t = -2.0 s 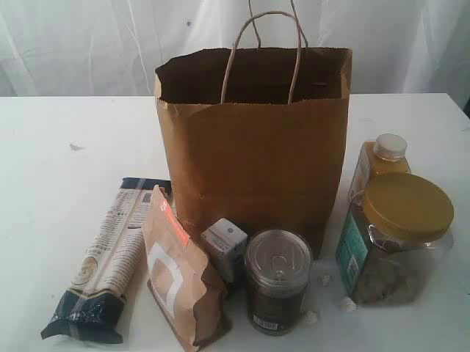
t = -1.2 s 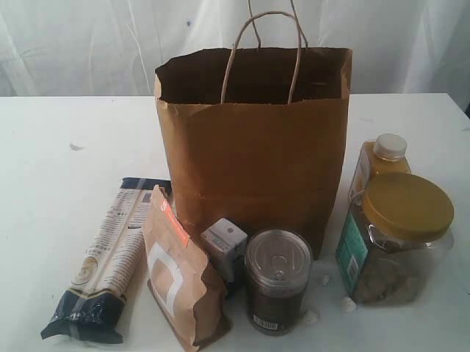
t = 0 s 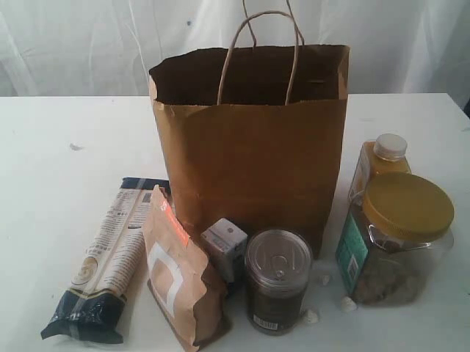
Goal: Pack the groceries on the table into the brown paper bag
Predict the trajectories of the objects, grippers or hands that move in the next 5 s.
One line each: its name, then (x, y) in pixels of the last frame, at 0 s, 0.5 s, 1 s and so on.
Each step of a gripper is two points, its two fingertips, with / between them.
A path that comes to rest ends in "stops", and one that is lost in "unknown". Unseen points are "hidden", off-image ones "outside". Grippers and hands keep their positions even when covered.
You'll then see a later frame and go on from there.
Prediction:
clear nut jar with gold lid: (395, 241) (395, 241) (395, 241) (395, 241) (395, 241) (395, 241) (395, 241) (395, 241) (395, 241) (390, 242) (385, 242)
robot's right gripper: outside (387, 205)/(450, 175) (370, 201)/(445, 165) (375, 181)/(457, 156) (369, 198)/(444, 170) (358, 202)/(432, 174) (361, 200)/(435, 174) (354, 206)/(427, 182) (364, 211)/(436, 181) (363, 228)/(433, 200) (348, 227)/(417, 203)

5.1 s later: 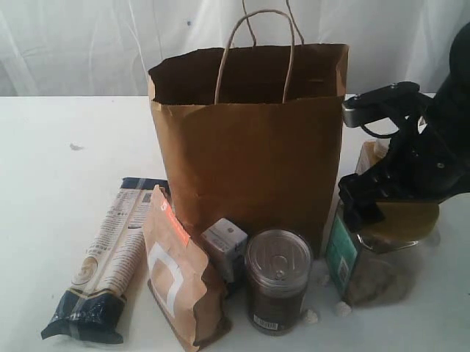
clear nut jar with gold lid: (383, 241) (401, 124) (379, 31) (328, 11) (322, 11) (324, 2) (289, 14) (251, 37) (246, 68) (242, 102) (239, 120)
brown paper bag with handles: (248, 147) (250, 147) (249, 147) (247, 147) (238, 144) (232, 141) (227, 140) (219, 139) (220, 139) stops
robot's right gripper: (348, 227)/(416, 203) (400, 131)/outside outside outside outside outside outside outside (199, 17)/outside (191, 65)/(262, 42) (194, 95)/(259, 74)

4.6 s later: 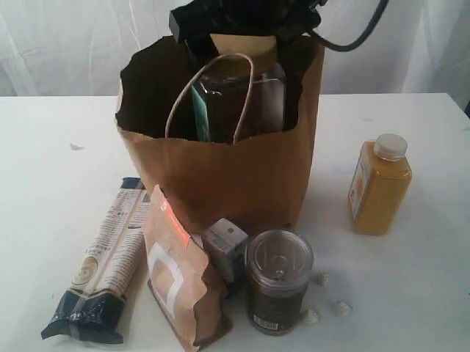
clear nut jar with gold lid: (241, 109) (238, 123) (236, 138) hidden hidden hidden hidden hidden hidden hidden hidden
robot's right gripper: (193, 72)/(263, 50) (196, 100)/(260, 79) (194, 114)/(256, 95) (190, 119)/(252, 101) (186, 119)/(254, 100) (190, 82)/(263, 63) (216, 42)/(294, 16) (229, 15)/outside outside outside outside

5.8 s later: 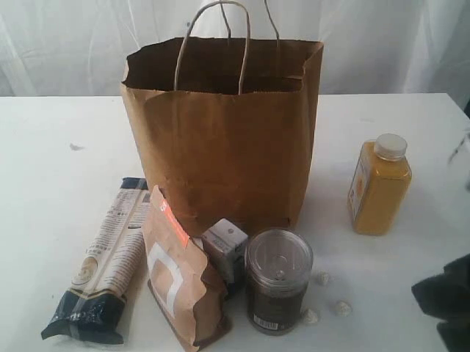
robot's right gripper: (417, 291)/(448, 270) (356, 325)/(384, 301) (339, 318)/(367, 299) (332, 321)/(358, 303) (337, 321)/(352, 311) (338, 313)/(343, 309) (326, 321)/(355, 301) (327, 318)/(350, 302) (328, 317)/(344, 307) (344, 304)/(349, 301) (360, 170)/(366, 167)

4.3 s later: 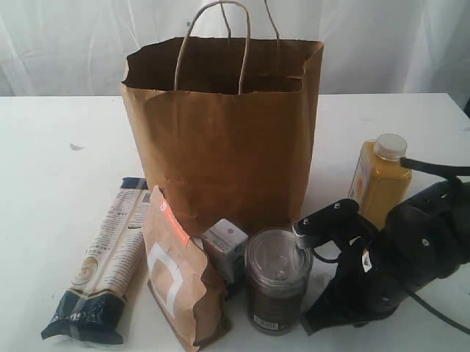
robot's right gripper: (335, 315)/(341, 310) (364, 275)/(369, 271) (302, 56)/(307, 54) (252, 46)/(258, 45) (245, 30)/(283, 24) outside (453, 175)/outside (365, 333)/(382, 290) (325, 336)/(339, 298) (319, 348)/(330, 310) (312, 334)/(323, 299)

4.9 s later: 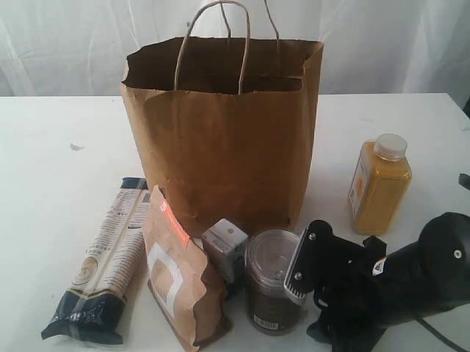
small white candy: (311, 317) hidden hidden hidden (299, 175) hidden hidden hidden hidden hidden hidden
robot's right gripper: (313, 339)/(324, 303) (310, 332)/(322, 297) (307, 328)/(312, 313) (308, 327)/(313, 317) (284, 154)/(292, 145) (184, 38)/(192, 32) (122, 18)/(129, 11) (144, 32)/(150, 27) (140, 51)/(154, 40) (128, 33)/(162, 8) outside

